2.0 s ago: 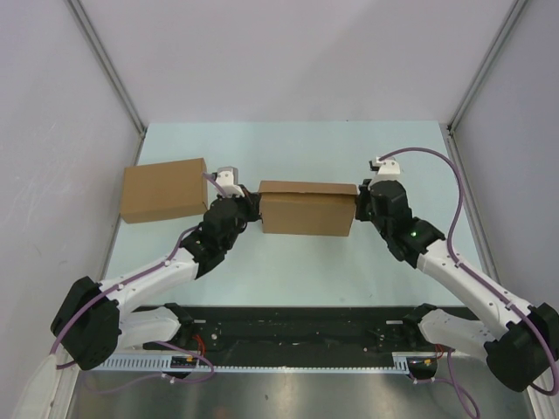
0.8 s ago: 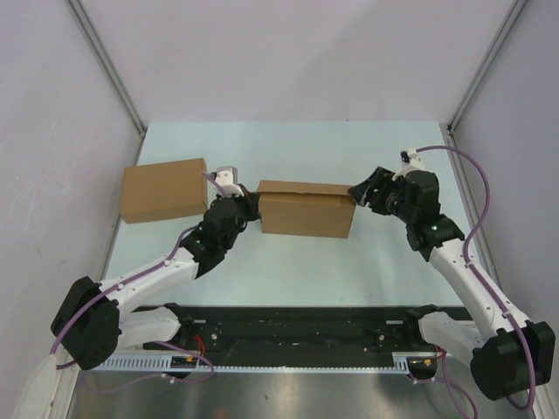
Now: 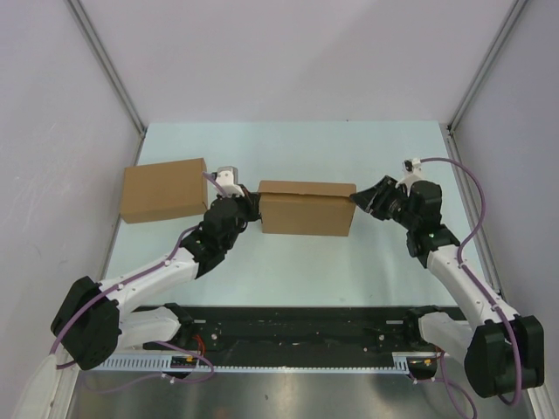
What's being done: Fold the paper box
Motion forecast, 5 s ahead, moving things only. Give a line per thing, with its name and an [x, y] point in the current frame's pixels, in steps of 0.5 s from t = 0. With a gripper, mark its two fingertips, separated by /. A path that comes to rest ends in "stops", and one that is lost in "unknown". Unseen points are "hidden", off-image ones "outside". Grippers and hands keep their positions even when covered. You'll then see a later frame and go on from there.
robot's left gripper: [257, 193]/[257, 193] [246, 197]/[259, 195] [236, 200]/[254, 198] [236, 195]/[253, 192] [260, 206]/[273, 202] [260, 207]/[269, 202] stops
robot's right gripper: [353, 196]/[358, 198] [354, 196]/[360, 198] [356, 195]/[362, 198] [357, 196]/[363, 199] [358, 196]/[364, 199] [358, 198]/[364, 201] [361, 212]/[368, 215] [370, 189]/[384, 197] [353, 188]/[361, 195] [354, 195]/[361, 200] [355, 198]/[360, 200]

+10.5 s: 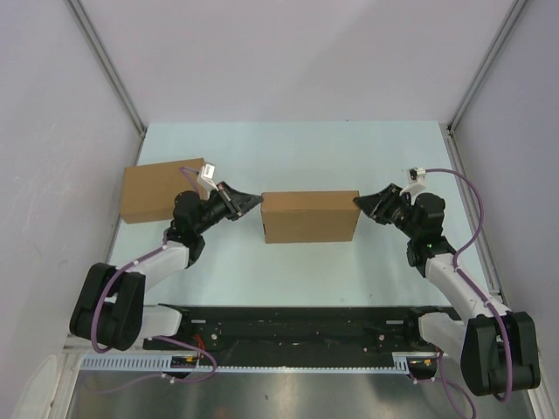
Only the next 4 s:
brown cardboard box: [310, 216] [311, 216] [313, 216] [312, 224] [299, 228] [299, 235] [296, 232] [292, 206] [291, 199]
robot's left gripper: [262, 199]/[262, 199] [263, 198]/[264, 198] [264, 200]/[265, 199] [262, 216]/[266, 216] [250, 233]/[257, 232] [246, 242]/[258, 240] [242, 241]/[257, 236] [247, 217]/[260, 210] [225, 183]/[244, 174]
robot's right gripper: [355, 201]/[359, 202] [355, 200]/[364, 204] [358, 200]/[361, 201] [355, 218]/[361, 218] [334, 251]/[346, 252] [336, 263]/[353, 265] [336, 248]/[351, 252] [332, 213]/[344, 219] [354, 177]/[373, 184]

